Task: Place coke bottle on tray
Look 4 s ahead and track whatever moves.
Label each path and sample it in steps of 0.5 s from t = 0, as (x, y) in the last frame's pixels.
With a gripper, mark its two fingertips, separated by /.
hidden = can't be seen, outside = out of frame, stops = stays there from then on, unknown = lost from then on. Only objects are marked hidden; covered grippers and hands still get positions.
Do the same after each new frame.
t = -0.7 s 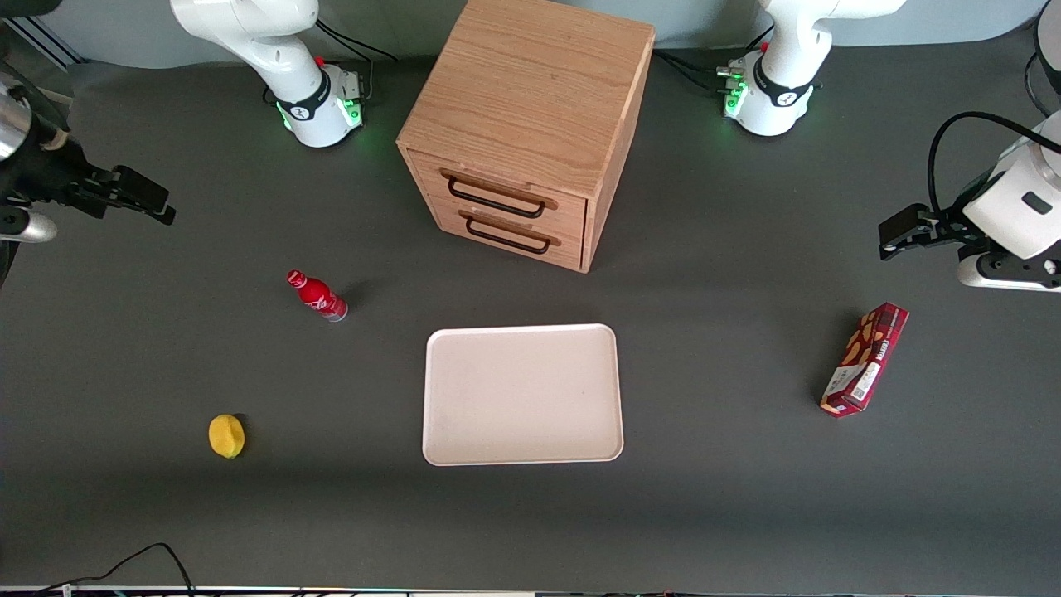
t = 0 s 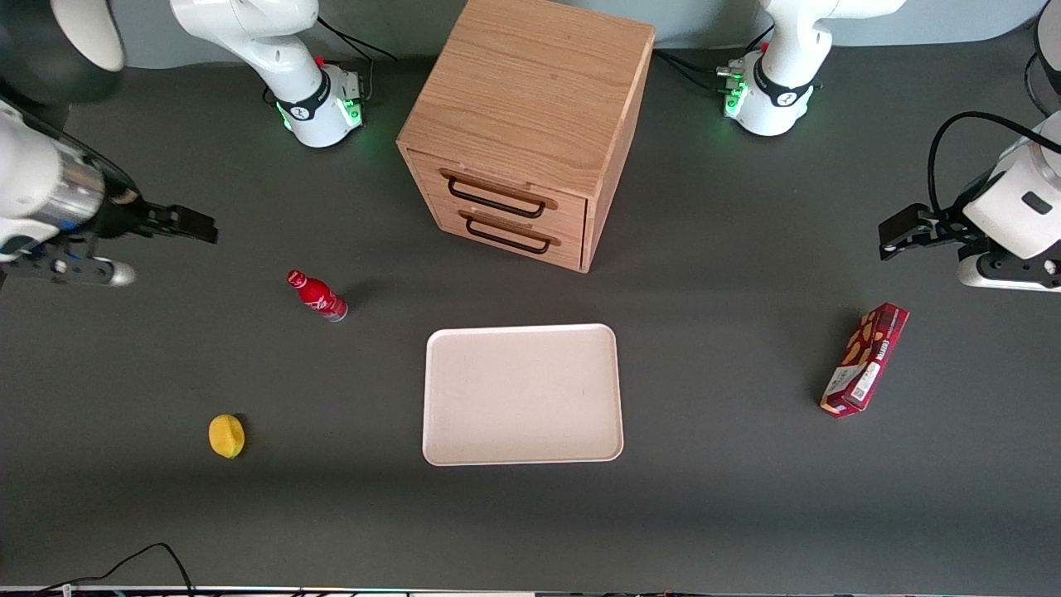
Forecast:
red coke bottle: (320, 297) (320, 297) (320, 297) (321, 297) (282, 281) (313, 315) (360, 359) (407, 403) (441, 434)
left gripper: (215, 239)/(215, 224) (253, 260)/(258, 246) (291, 282)/(300, 268) (305, 285)/(310, 277) (260, 267)/(264, 255) (286, 303)/(290, 293) (337, 354)/(342, 344) (391, 406)/(396, 396) (429, 443)/(434, 433)

